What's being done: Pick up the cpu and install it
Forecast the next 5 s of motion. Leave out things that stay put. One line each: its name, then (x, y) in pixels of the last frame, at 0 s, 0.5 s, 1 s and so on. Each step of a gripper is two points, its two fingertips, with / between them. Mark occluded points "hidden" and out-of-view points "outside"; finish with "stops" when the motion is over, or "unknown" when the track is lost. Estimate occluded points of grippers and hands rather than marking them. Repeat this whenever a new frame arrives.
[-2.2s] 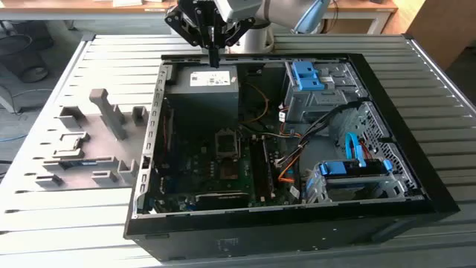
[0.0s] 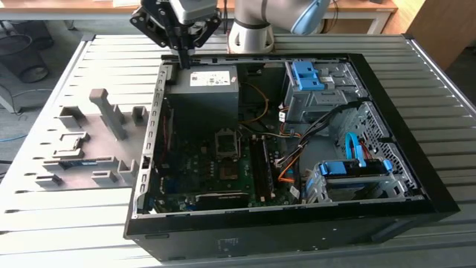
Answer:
gripper: (187, 67)/(187, 67) (177, 68)/(176, 68) (170, 68)/(170, 68) (164, 68)/(164, 68) (159, 68)/(159, 68) (154, 69)/(154, 69) (149, 69)/(149, 69) (143, 69)/(143, 69) (137, 69)/(137, 69) (131, 70)/(131, 70) (127, 71)/(127, 71)

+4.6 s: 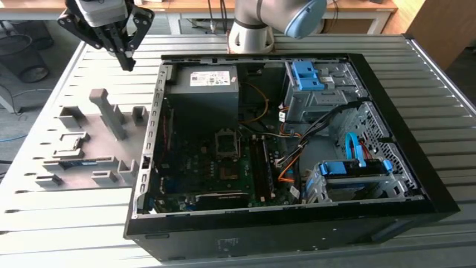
gripper: (130, 70)/(130, 70) (127, 71)/(127, 71) (124, 72)/(124, 72) (123, 74)/(123, 74) (122, 75)/(121, 75) (121, 76)/(121, 76) (120, 78)/(120, 78) (120, 79)/(119, 79) (119, 80)/(118, 80) (118, 81)/(118, 81) (114, 83)/(114, 83)

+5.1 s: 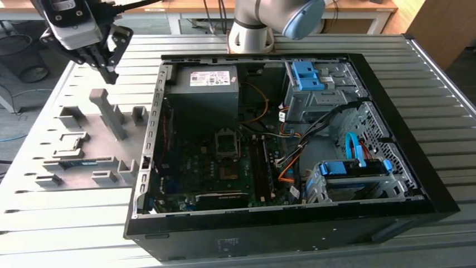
gripper: (113, 83)/(113, 83) (106, 85)/(106, 85) (97, 86)/(97, 86) (88, 86)/(88, 86) (81, 87)/(81, 87) (76, 87)/(76, 87) (72, 88)/(72, 88) (68, 88)/(68, 88) (64, 88)/(64, 88) (61, 89)/(61, 89) (55, 90)/(55, 90)

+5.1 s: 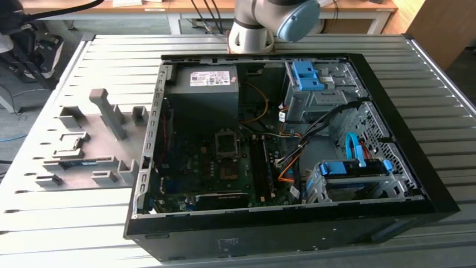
gripper: (54, 90)/(54, 90) (50, 90)/(50, 90) (47, 91)/(47, 91) (44, 92)/(44, 92) (42, 93)/(42, 93) (39, 93)/(39, 93) (36, 96)/(36, 96) (36, 99)/(36, 99) (39, 102)/(39, 102) (42, 106)/(42, 106) (44, 108)/(44, 108)

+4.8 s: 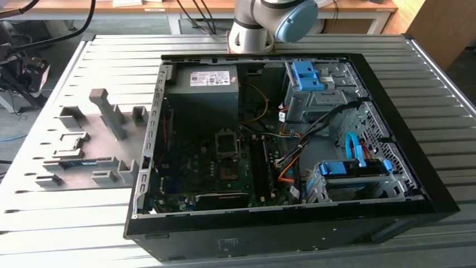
gripper: (43, 107)/(43, 107) (45, 109)/(45, 109) (47, 111)/(47, 111) (48, 112)/(48, 112) (50, 114)/(50, 114) (51, 116)/(51, 116) (53, 117)/(53, 117) (54, 119)/(54, 119) (55, 120)/(55, 120) stops

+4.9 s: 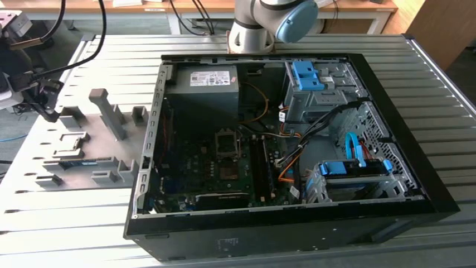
gripper: (57, 122)/(57, 122) (58, 123)/(58, 123) (59, 124)/(59, 124) (60, 125)/(60, 125) (61, 126)/(60, 126) (61, 127)/(61, 127) (62, 128)/(62, 128) (63, 129)/(63, 129) (64, 130)/(64, 130) (65, 132)/(65, 132) (65, 135)/(65, 135)

